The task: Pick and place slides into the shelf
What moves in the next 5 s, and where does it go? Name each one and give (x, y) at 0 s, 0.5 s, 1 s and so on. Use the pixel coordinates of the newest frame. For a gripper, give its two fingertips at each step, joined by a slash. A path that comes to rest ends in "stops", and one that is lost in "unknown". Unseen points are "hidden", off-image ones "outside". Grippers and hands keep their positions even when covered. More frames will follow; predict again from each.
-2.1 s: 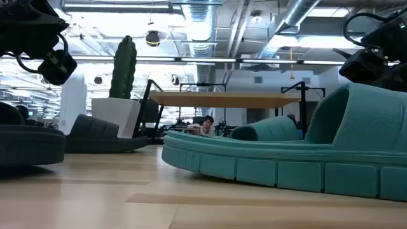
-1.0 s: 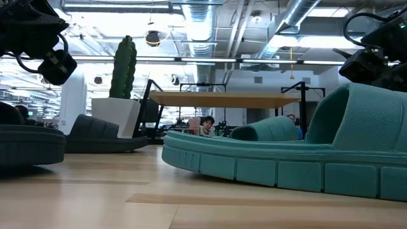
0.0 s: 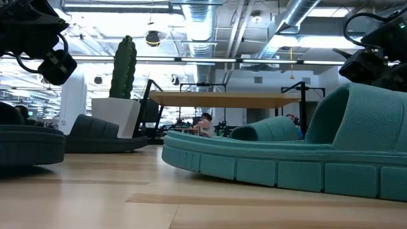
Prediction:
robot's left gripper: (65, 27)/(65, 26) (65, 27)/(65, 26) (65, 27)/(65, 26) (65, 27)/(65, 26) (65, 27)/(65, 26) (65, 27)/(65, 26) (65, 27)/(65, 26) (69, 29)/(69, 28) (101, 53)/(101, 53) (102, 46)/(102, 46) (92, 27)/(92, 27)

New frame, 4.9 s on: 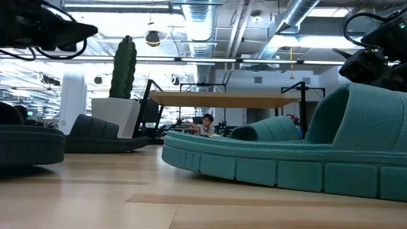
robot's left gripper: (96, 29)/(96, 29) outside (128, 23)/(128, 23) (123, 34)/(123, 34) (118, 16)/(118, 16) (112, 23)/(112, 23) (114, 58)/(114, 58) (120, 30)/(120, 30) outside outside outside

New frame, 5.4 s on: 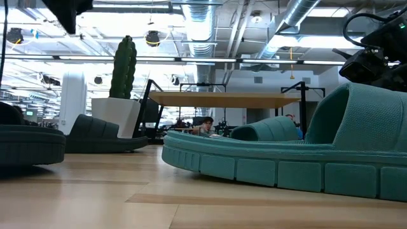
robot's left gripper: (71, 36)/(71, 36) (69, 57)/(69, 57) (81, 63)/(81, 63) (69, 84)/(69, 84) (59, 89)/(58, 88) (68, 108)/(65, 105) (48, 116)/(46, 112) (47, 101)/(45, 96) (29, 107)/(27, 103) (17, 126)/(12, 126) (24, 129)/(21, 130)

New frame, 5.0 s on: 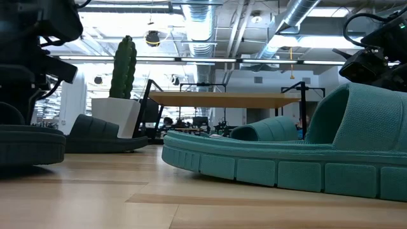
black slide sandal: (101, 137) (101, 137) (101, 136) (100, 136) (100, 135) (99, 134) (104, 127) (112, 117) (121, 107) (134, 66) (151, 5)
robot's left gripper: (24, 129)/(21, 130) (18, 129)/(15, 130) (20, 130)/(16, 131) (14, 141)/(9, 145) (17, 149)/(12, 152) (22, 148)/(22, 148) (46, 141)/(46, 141) (55, 129)/(55, 129) (66, 113)/(66, 113) (101, 62)/(101, 62) (144, 22)/(144, 22)

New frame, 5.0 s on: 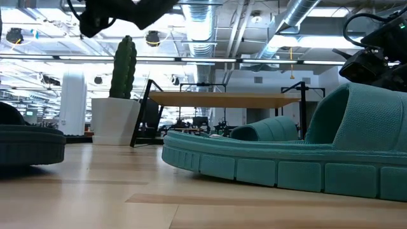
black slide sandal: (151, 5) (162, 22) (172, 39) (175, 53) (177, 65) (179, 72) (181, 79) stops
robot's left gripper: (144, 22)/(144, 22) (159, 33)/(159, 33) (159, 53)/(159, 53) (166, 61)/(166, 61) (154, 71)/(154, 71) (155, 71)/(155, 71) (156, 70)/(158, 69) (162, 65)/(164, 64) (190, 14)/(190, 14) (216, 34)/(216, 34) (201, 52)/(201, 52)

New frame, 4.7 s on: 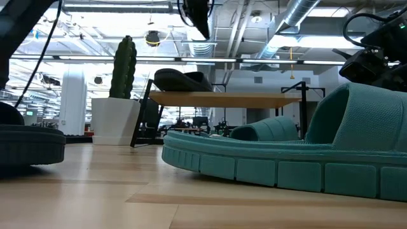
black slide sandal: (182, 81) (182, 81) (181, 81) (179, 81) (177, 81) (175, 81) (172, 81) stops
robot's left gripper: (207, 40)/(207, 40) (209, 49)/(209, 49) (212, 68)/(212, 68) (206, 79)/(206, 79) (192, 74)/(192, 74) (213, 74)/(213, 74) (191, 79)/(191, 79) (184, 74)/(184, 74) (193, 27)/(193, 27) outside outside

